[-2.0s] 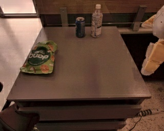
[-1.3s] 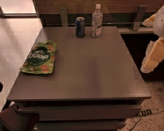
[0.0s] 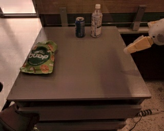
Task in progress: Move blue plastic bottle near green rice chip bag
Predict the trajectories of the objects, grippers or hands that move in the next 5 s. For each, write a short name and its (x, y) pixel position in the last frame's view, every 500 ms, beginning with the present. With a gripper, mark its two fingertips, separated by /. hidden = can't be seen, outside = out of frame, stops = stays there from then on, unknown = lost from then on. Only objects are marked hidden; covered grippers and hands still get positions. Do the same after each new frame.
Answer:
robot gripper: (125, 51)/(148, 24) (120, 34)/(147, 9) (117, 27)/(146, 3) (116, 24)/(145, 2) (112, 22)/(140, 2) (107, 21)/(132, 3) (103, 20)/(125, 4) (97, 22)/(117, 8) (92, 23)/(108, 11) (89, 23)/(99, 14) (91, 21)/(95, 16)

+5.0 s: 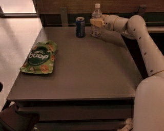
clear plastic bottle with blue label: (97, 21) (96, 21) (95, 21) (98, 18) (101, 16) (99, 17) (89, 28) (78, 34) (70, 38) (69, 41) (68, 42)
robot gripper: (91, 21)/(95, 16) (91, 21)/(94, 16) (90, 21)/(94, 16) (92, 18)/(96, 13) (94, 15)/(99, 9) (92, 17)/(98, 11) (82, 30)/(87, 23) (70, 36)/(76, 28) (63, 39)/(69, 31) (61, 43)/(68, 35) (61, 44)/(68, 36)

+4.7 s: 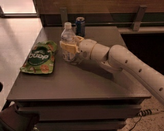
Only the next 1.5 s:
robot gripper: (61, 44)/(68, 36) (61, 44)/(68, 36) (61, 44)/(68, 36) (57, 50)/(76, 34)

